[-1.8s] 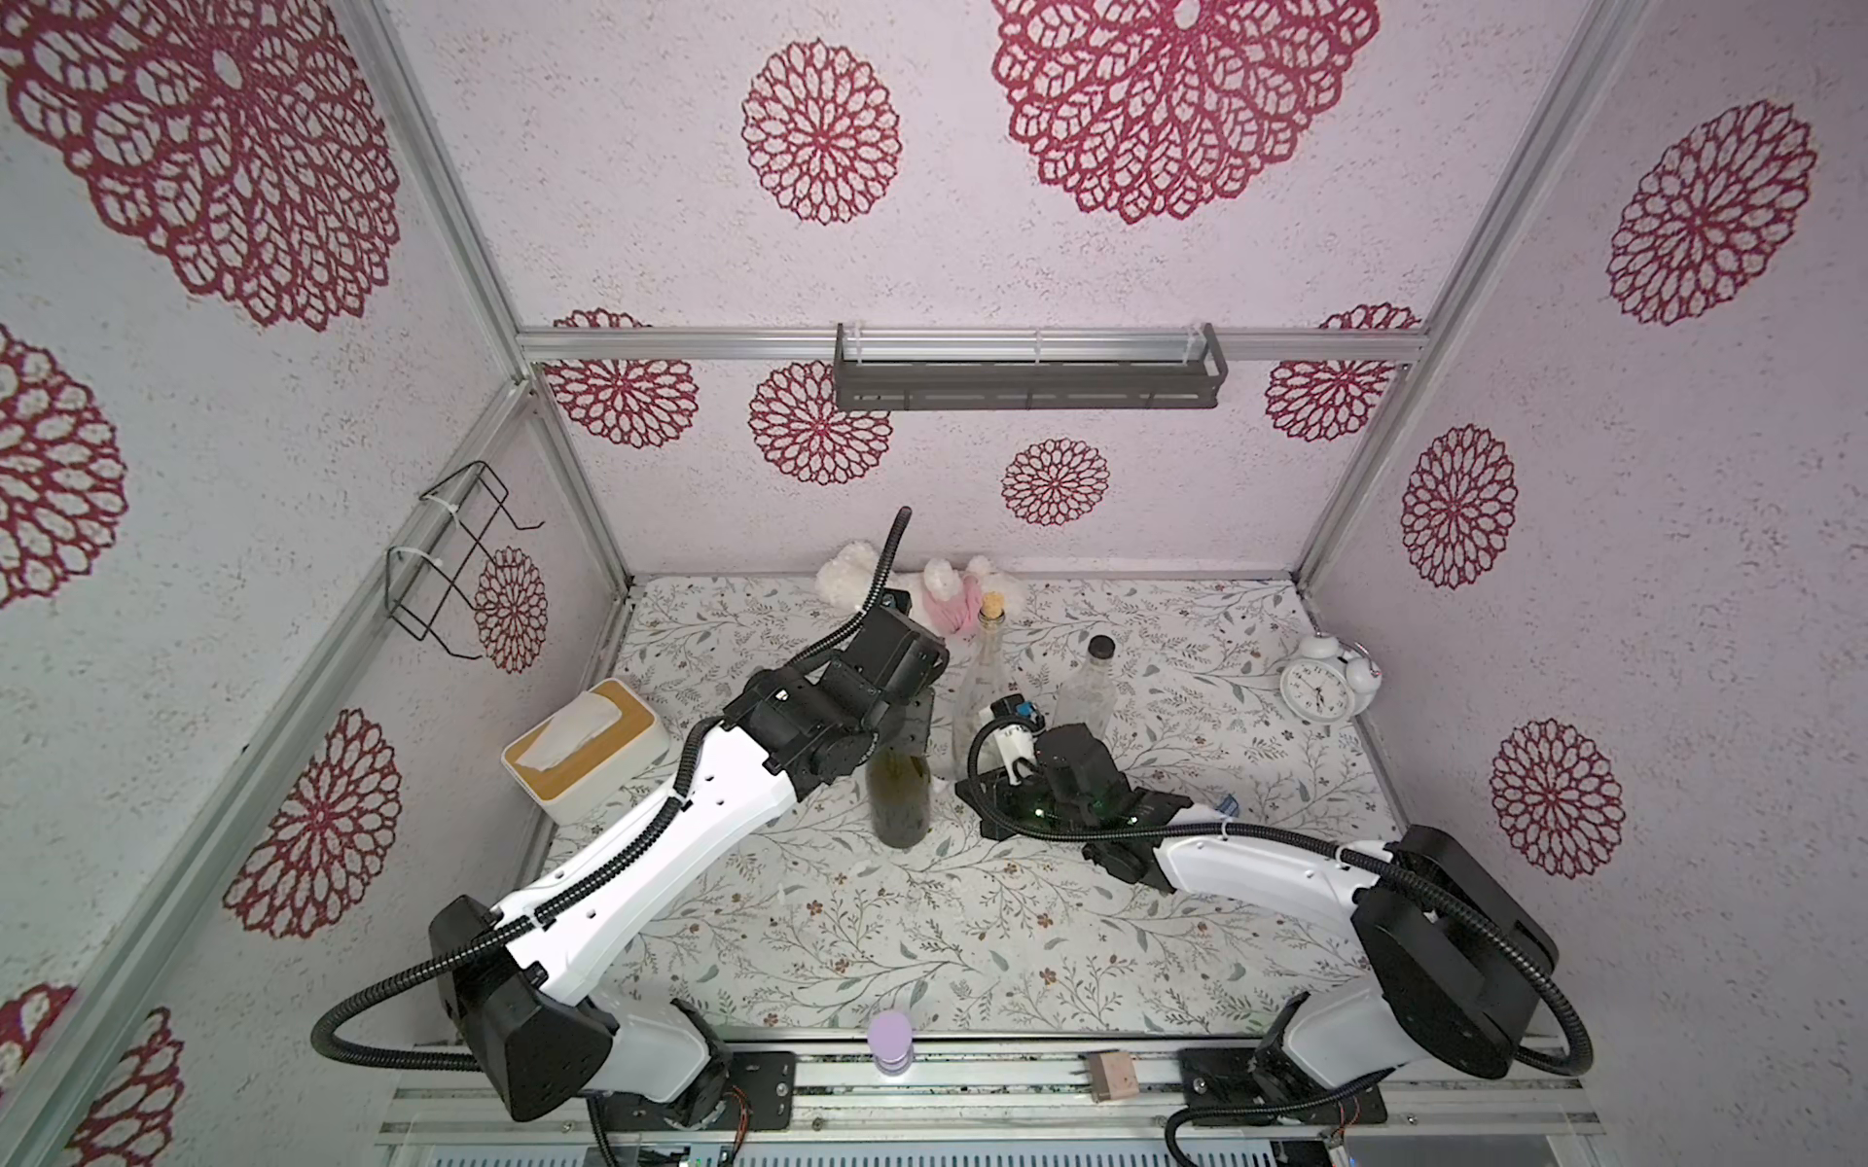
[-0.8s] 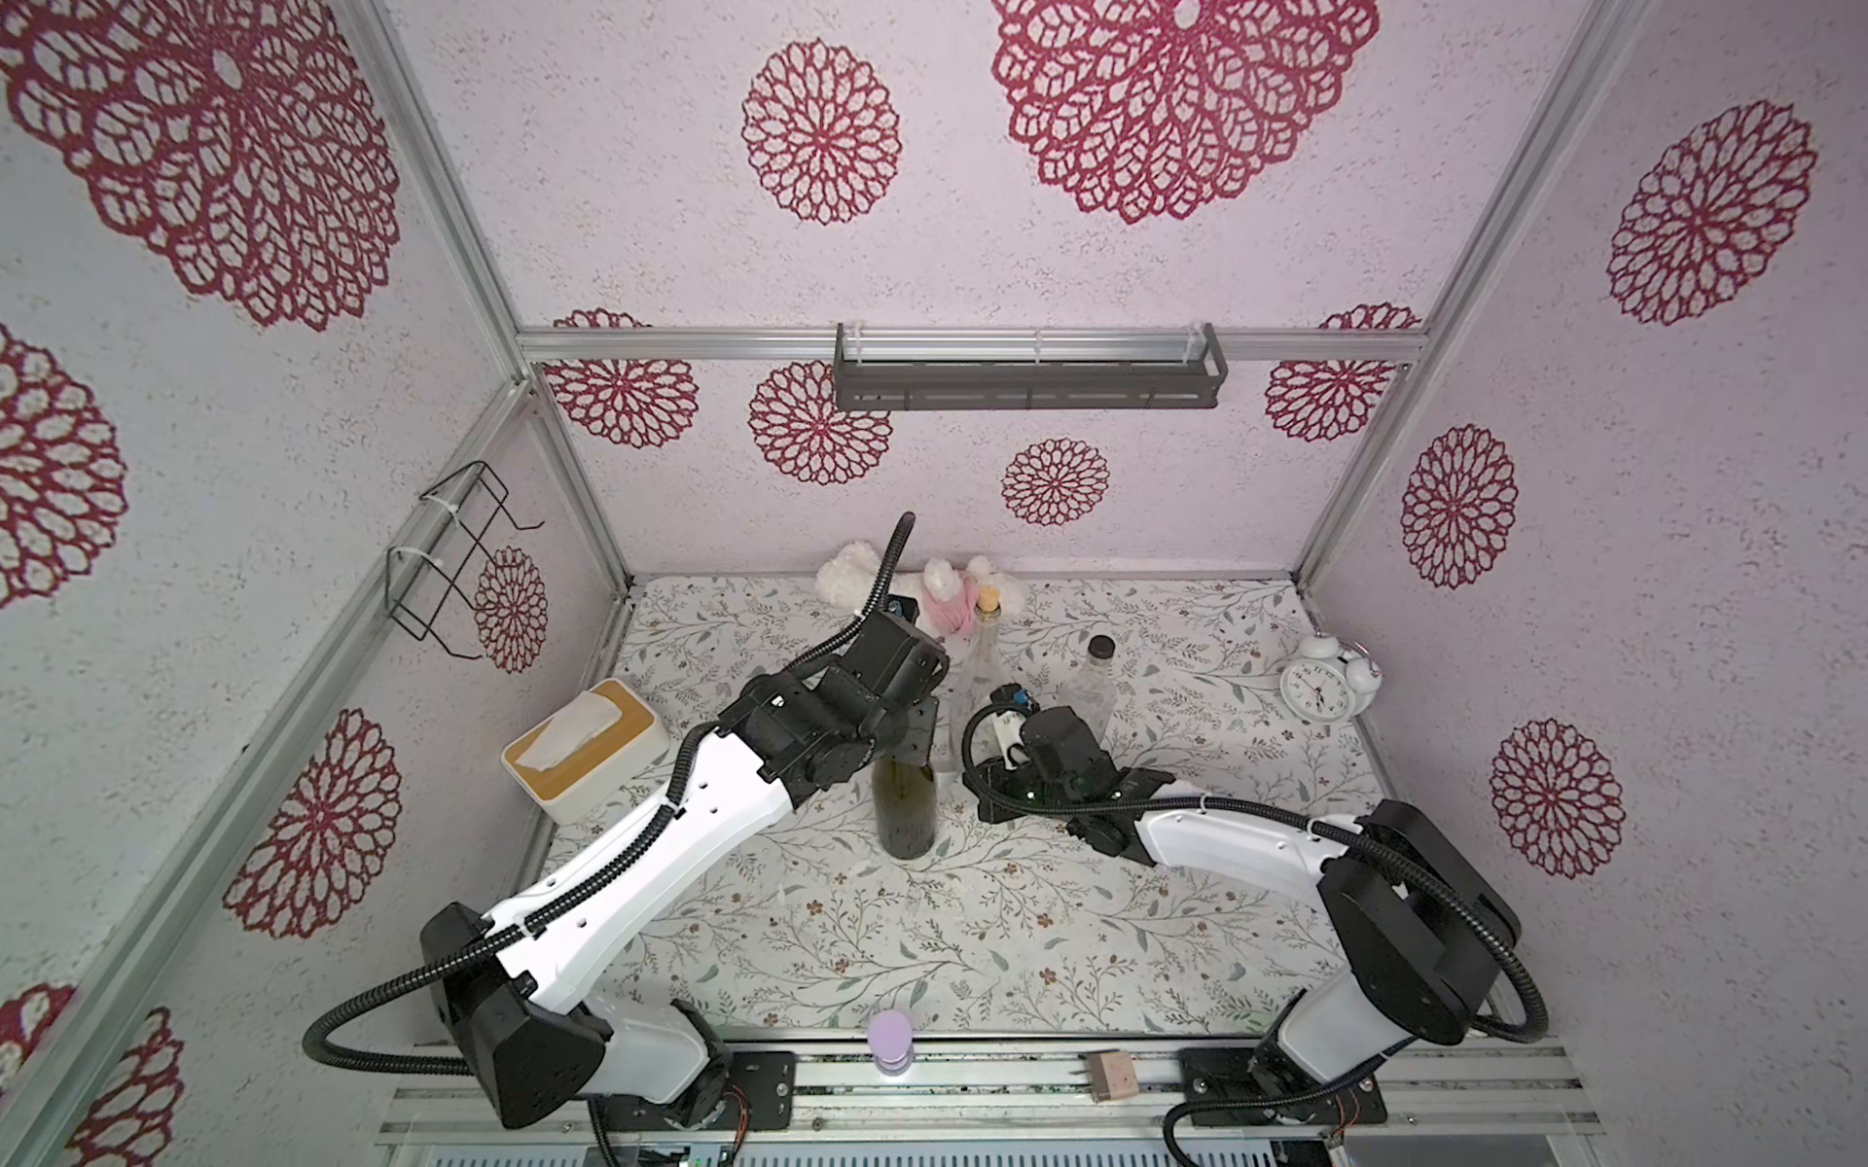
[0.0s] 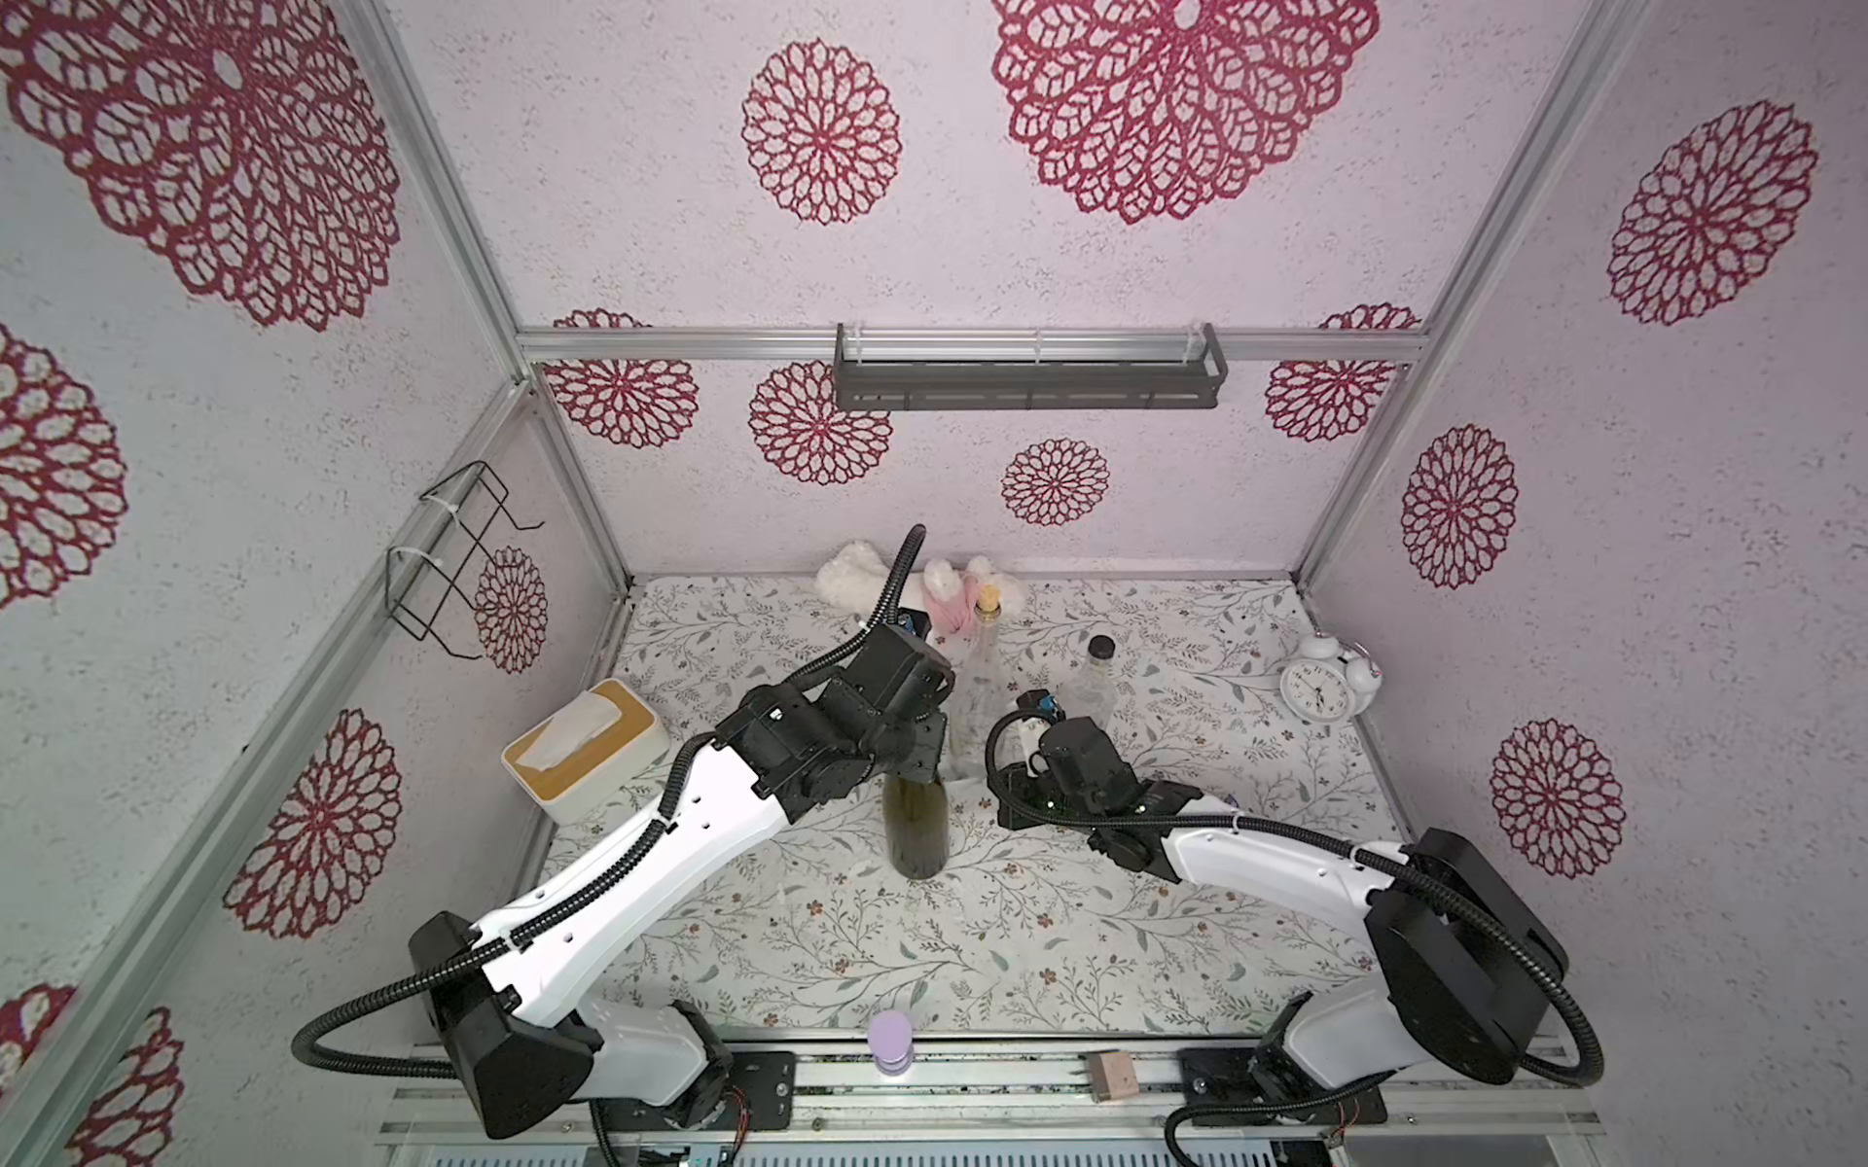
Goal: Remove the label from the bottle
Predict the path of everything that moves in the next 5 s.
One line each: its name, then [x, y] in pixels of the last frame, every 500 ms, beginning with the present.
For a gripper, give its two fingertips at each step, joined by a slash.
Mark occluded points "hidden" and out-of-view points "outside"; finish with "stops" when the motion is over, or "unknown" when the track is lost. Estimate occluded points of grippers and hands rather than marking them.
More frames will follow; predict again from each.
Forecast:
dark green bottle: [914, 788] [916, 794] [897, 779] [879, 734] [878, 706] stops
robot's left gripper: [903, 725]/[931, 733] [907, 730]/[935, 738] [888, 708]/[916, 715] [869, 672]/[896, 679] [864, 646]/[891, 652] [869, 648]/[896, 654] [861, 629]/[913, 641] [849, 620]/[920, 634] [833, 608]/[911, 622] stops
robot's right gripper: [991, 780]/[994, 779] [1010, 789]/[1014, 789] [1051, 818]/[1054, 818] [1097, 846]/[1100, 846] [1113, 864]/[1116, 864] [1110, 863]/[1114, 863] [1109, 866]/[1112, 866] [1111, 885]/[1114, 885] [1097, 878]/[1101, 878] [1090, 875]/[1093, 874] [1073, 866]/[1098, 863]

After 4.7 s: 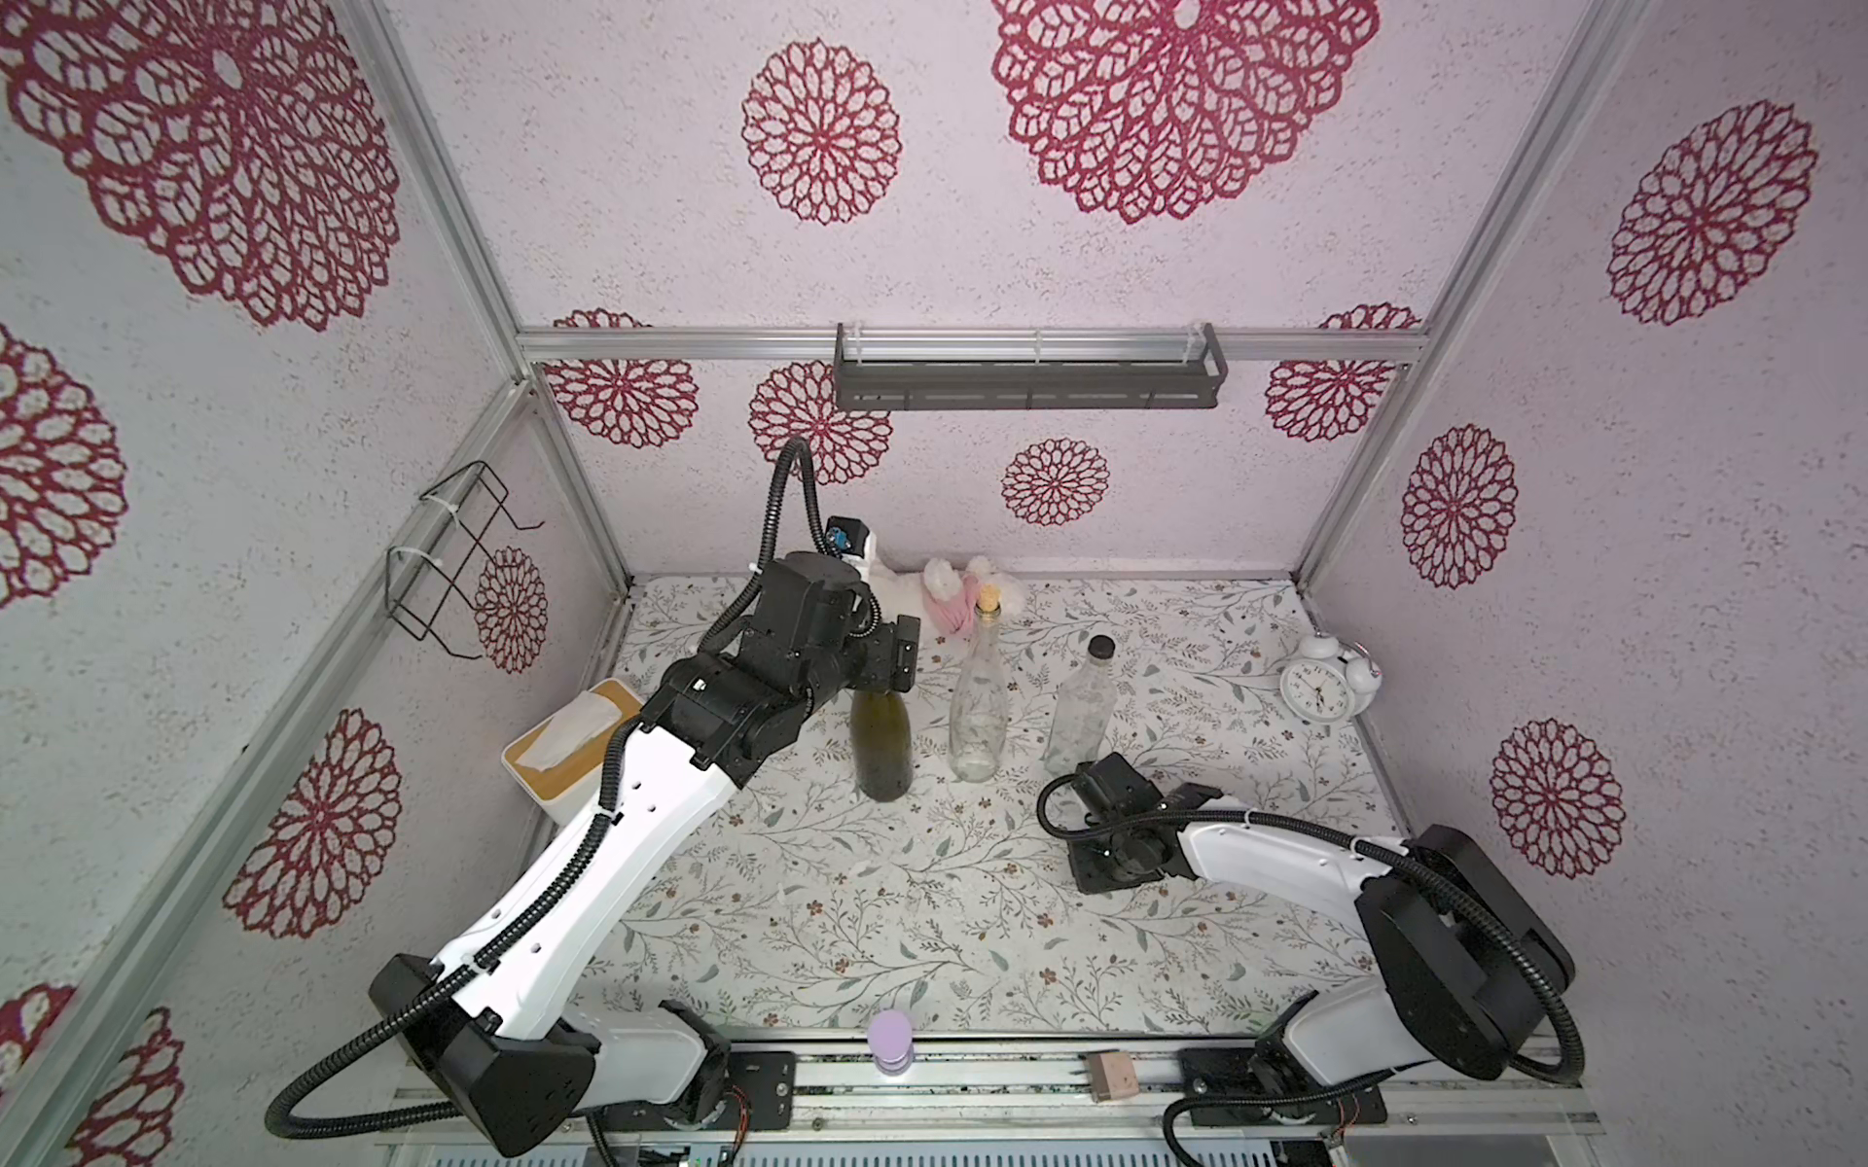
robot's left gripper: [835, 614]/[913, 628] [816, 615]/[901, 628] [758, 628]/[852, 636] [692, 674]/[783, 665] [677, 697]/[761, 679] [672, 705]/[753, 687] [644, 741]/[722, 722] [651, 738]/[724, 723] [653, 724]/[724, 712] [670, 718]/[739, 711] [670, 719]/[740, 713]
robot's right gripper: [1082, 873]/[1095, 871] [1073, 861]/[1100, 858] [1081, 852]/[1115, 849] [1090, 833]/[1124, 829] [1167, 773]/[1212, 780] [1196, 727]/[1268, 746] [1207, 707]/[1282, 722] [1191, 731]/[1266, 737] [1180, 732]/[1255, 732] [1204, 739]/[1279, 746] [1202, 738]/[1278, 746]

